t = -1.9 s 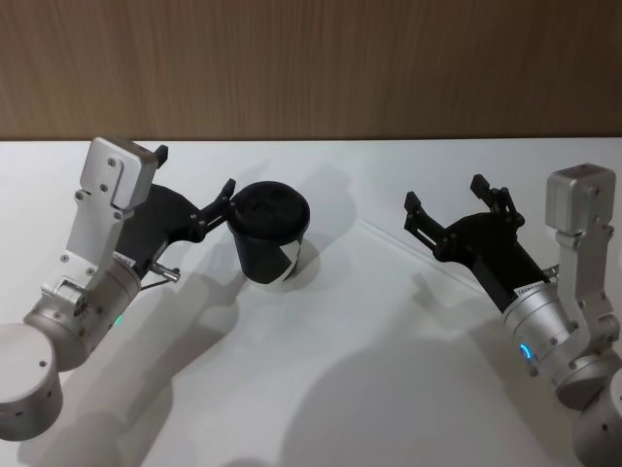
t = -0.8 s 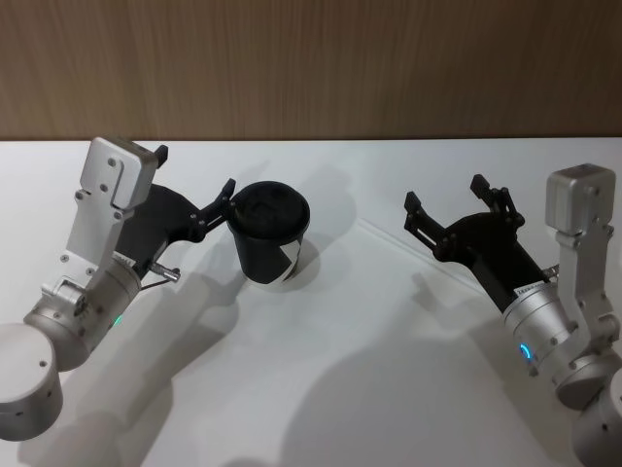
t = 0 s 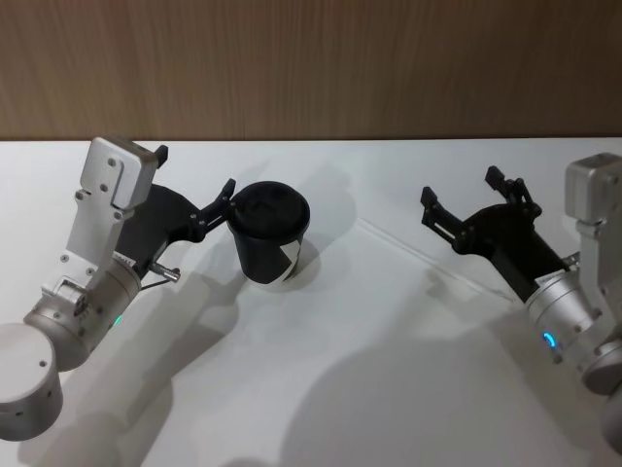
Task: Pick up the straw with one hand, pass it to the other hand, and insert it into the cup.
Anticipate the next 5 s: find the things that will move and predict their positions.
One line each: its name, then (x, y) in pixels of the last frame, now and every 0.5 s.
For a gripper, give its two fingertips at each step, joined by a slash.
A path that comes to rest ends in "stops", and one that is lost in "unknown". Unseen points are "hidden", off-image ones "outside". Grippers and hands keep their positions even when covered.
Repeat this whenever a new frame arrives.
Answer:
white straw: (435, 261) (435, 261) (435, 261) (435, 261) (435, 261) (435, 261) (435, 262) (437, 264) (440, 258) (441, 222) (435, 149)
right gripper: (427, 191)/(491, 170) (452, 206)/(509, 180) (452, 240)/(502, 211) (452, 261)/(498, 231) (453, 273)/(496, 244) (456, 277)/(489, 254) (461, 277)/(482, 262) (464, 281)/(475, 272) (464, 278)/(468, 274) (464, 245)/(468, 240) (460, 181)/(464, 176)

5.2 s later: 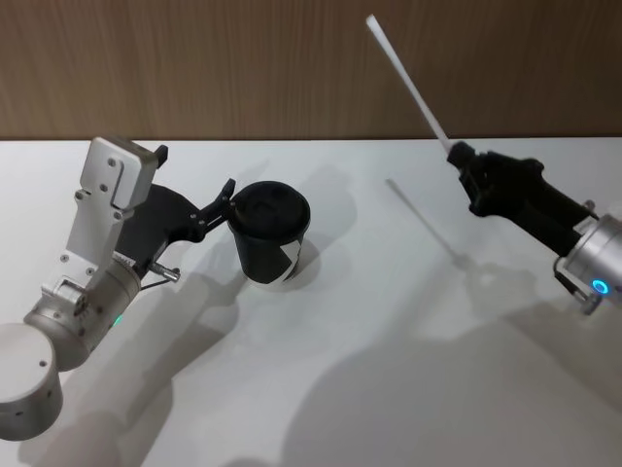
white straw: (429, 116) (388, 83) (362, 83) (353, 80) stops
left gripper: (163, 148)/(231, 181) (163, 148)/(231, 181) (164, 148)/(231, 181) (180, 137)/(244, 170) (207, 112)/(268, 148) (233, 87)/(286, 123) (248, 70)/(293, 101) (260, 55)/(297, 80) (277, 47)/(308, 70) (289, 39)/(315, 59) (300, 31)/(322, 47)
right gripper: (453, 155)/(458, 149) (405, 113)/(411, 107) (375, 104)/(381, 97) (366, 103)/(372, 96) stops

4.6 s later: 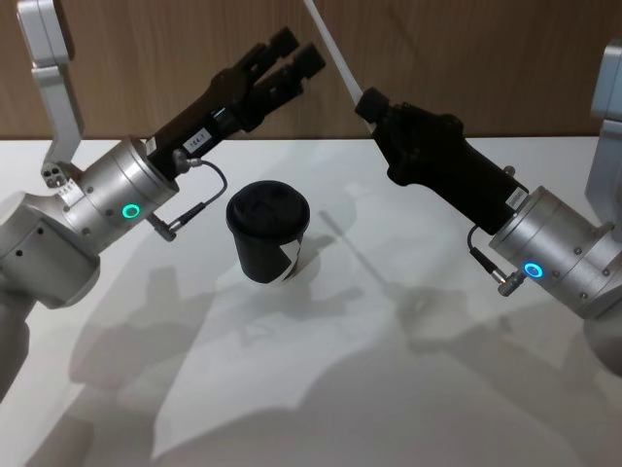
white straw: (349, 79) (349, 79) (349, 79) (349, 79) (349, 79) (349, 79) (345, 78) (337, 76) (316, 80) (289, 86) (276, 91)
left gripper: (291, 37)/(316, 56) (302, 29)/(323, 45) (313, 23)/(331, 35) (325, 18)/(341, 30) (332, 17)/(343, 25) (335, 18)/(340, 22) (336, 20)/(341, 24) (332, 23)/(336, 27) (315, 36)/(319, 40) (293, 55)/(296, 59) (283, 73)/(287, 77)
right gripper: (363, 103)/(369, 96) (363, 103)/(369, 96) (363, 103)/(369, 96) (363, 103)/(369, 96) (363, 103)/(369, 96) (363, 103)/(369, 96) (357, 103)/(371, 93) (345, 105)/(375, 87) (339, 108)/(380, 84) stops

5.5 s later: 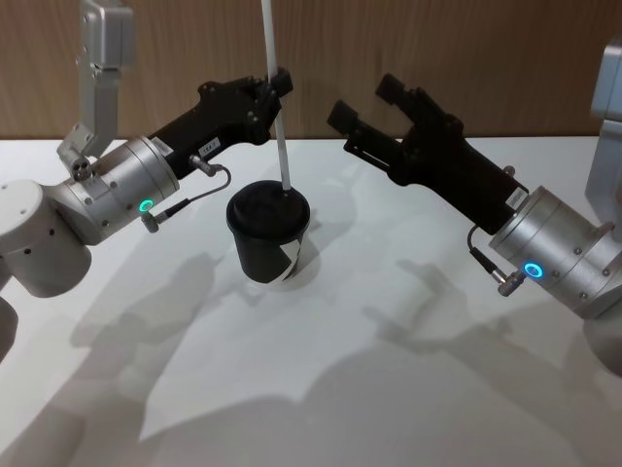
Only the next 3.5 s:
white straw: (275, 91) (273, 91) (272, 93) (272, 98) (272, 109) (274, 127) (279, 155) (284, 182)
left gripper: (283, 77)/(287, 81) (281, 77)/(285, 81) (280, 80)/(284, 84) (279, 85)/(283, 89) (279, 95)/(283, 99) (277, 108)/(286, 115) (263, 115)/(292, 133) (250, 122)/(298, 151)

